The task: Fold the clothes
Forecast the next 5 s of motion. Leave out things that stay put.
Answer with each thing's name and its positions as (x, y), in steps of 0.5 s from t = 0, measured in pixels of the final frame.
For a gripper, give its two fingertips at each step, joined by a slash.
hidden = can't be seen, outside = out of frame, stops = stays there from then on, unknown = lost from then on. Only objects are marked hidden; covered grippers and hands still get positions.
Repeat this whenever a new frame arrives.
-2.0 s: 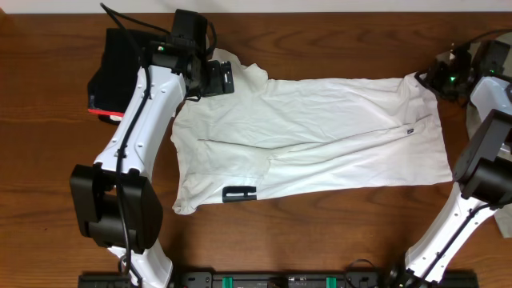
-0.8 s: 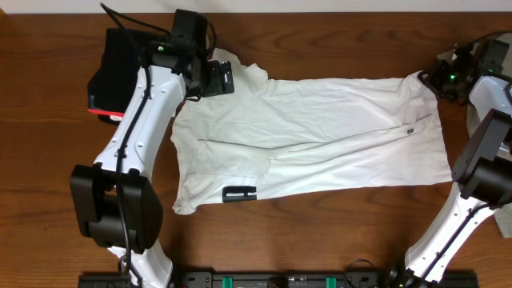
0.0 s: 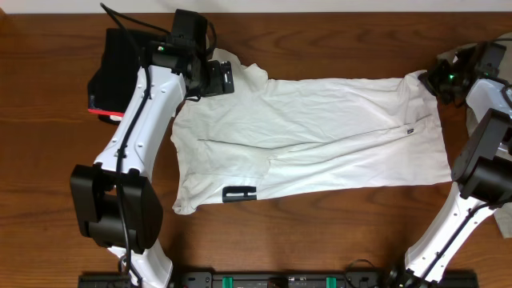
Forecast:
white t-shirt with black print: (302, 134) (302, 134) (302, 134) (302, 134) (302, 134) (302, 134) (302, 134) (303, 135) (304, 139) (305, 144) (306, 148)
robot's left gripper: (190, 88)/(227, 83) (192, 76)/(229, 71) (228, 64)/(261, 56) (237, 66)/(266, 56) (233, 62)/(258, 52) (234, 64)/(254, 55) (239, 65)/(248, 61) (242, 64)/(242, 64) (236, 56)/(237, 56) (224, 79)/(225, 79) (211, 118)/(211, 118)
robot's right gripper: (421, 76)/(421, 76) (420, 77)/(420, 77) (421, 76)/(421, 76) (421, 77)/(421, 77) (422, 77)/(422, 77) (422, 77)/(422, 77) (421, 78)/(421, 78) (420, 76)/(420, 76) (411, 81)/(411, 81) (429, 86)/(429, 86) (431, 119)/(431, 119)

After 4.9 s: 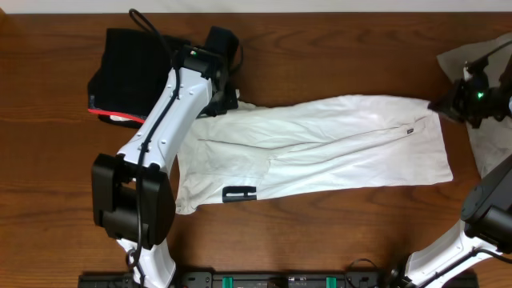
white t-shirt with black print: (306, 147) (304, 153) (302, 158) stops
robot's left gripper: (214, 111)/(214, 111) (204, 134)/(205, 134) (199, 158)/(200, 157) (200, 177)/(201, 177) (201, 175)/(202, 175) (194, 173)/(207, 170) (193, 119)/(217, 115) (202, 133)/(224, 131) (211, 139)/(232, 140) (209, 134)/(228, 134) (210, 131)/(229, 131)
robot's right gripper: (430, 109)/(430, 109) (449, 143)/(449, 143) (447, 161)/(447, 161) (445, 165)/(445, 165) (444, 167)/(444, 167) (431, 165)/(452, 179) (423, 134)/(444, 146) (391, 126)/(425, 139) stops

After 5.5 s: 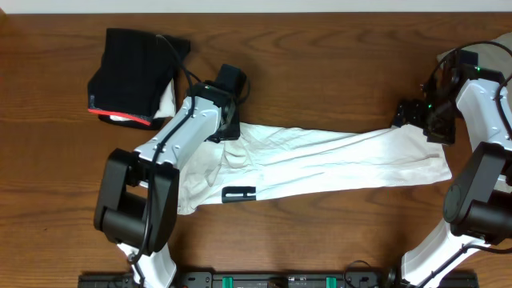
robot's left gripper: (208, 132)/(226, 132) (212, 135)/(221, 135) (195, 141)/(195, 141) (166, 153)/(176, 151) (163, 151)/(170, 149) (197, 144)/(197, 144) (202, 173)/(203, 173) (203, 139)/(204, 138) (175, 145)/(207, 133) stops
robot's right gripper: (391, 126)/(426, 139) (391, 126)/(426, 139) (391, 126)/(426, 139) (391, 126)/(426, 139) (391, 126)/(426, 139) (391, 126)/(426, 139) (391, 126)/(426, 139) (391, 126)/(426, 139) (395, 122)/(432, 131) (425, 123)/(459, 127) (416, 136)/(442, 140)

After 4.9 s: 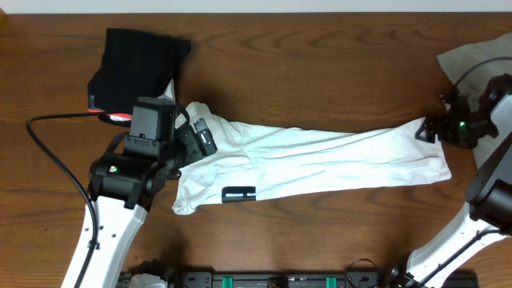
white t-shirt with black print: (300, 159) (300, 159) (300, 159) (300, 160) (304, 161) (330, 159) (338, 157) (324, 156) (300, 158) stops
robot's right gripper: (417, 136)/(443, 140) (419, 138)/(441, 141) (417, 141)/(440, 143) (414, 147)/(436, 150) (424, 149)/(424, 149) (473, 146)/(473, 146) (474, 132)/(474, 132) (405, 117)/(405, 117) (322, 129)/(322, 129) (278, 159)/(303, 154) (319, 128)/(355, 127)

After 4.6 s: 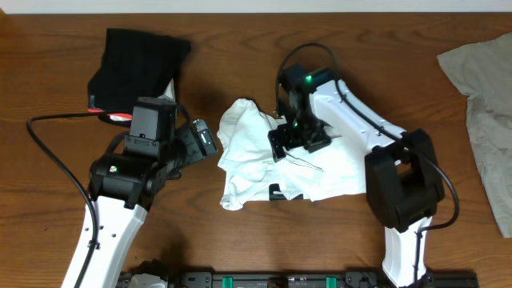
robot's right gripper: (277, 159)/(310, 152) (329, 128)/(365, 128) (334, 129)/(367, 125) (294, 134)/(313, 111) (285, 153)/(292, 130) (285, 148)/(285, 147) (284, 145)/(284, 145) (283, 135)/(283, 135) (284, 130)/(284, 130) (279, 136)/(286, 116) (304, 126)/(308, 123)

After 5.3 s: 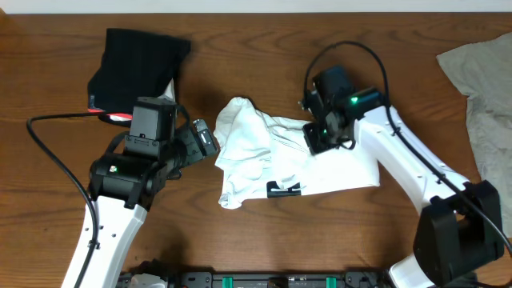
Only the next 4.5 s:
robot's left gripper: (172, 147)/(210, 132) (172, 147)/(210, 132) (172, 147)/(210, 132) (172, 147)/(210, 132) (173, 142)/(210, 127) (177, 146)/(214, 131) (204, 153)/(237, 145) (212, 158)/(244, 153) (218, 162)/(251, 158) (225, 165)/(241, 162)
robot's right gripper: (313, 144)/(313, 144) (319, 162)/(319, 162) (293, 159)/(293, 159) (291, 154)/(291, 154) (290, 163)/(290, 163) (289, 171)/(289, 171) stops

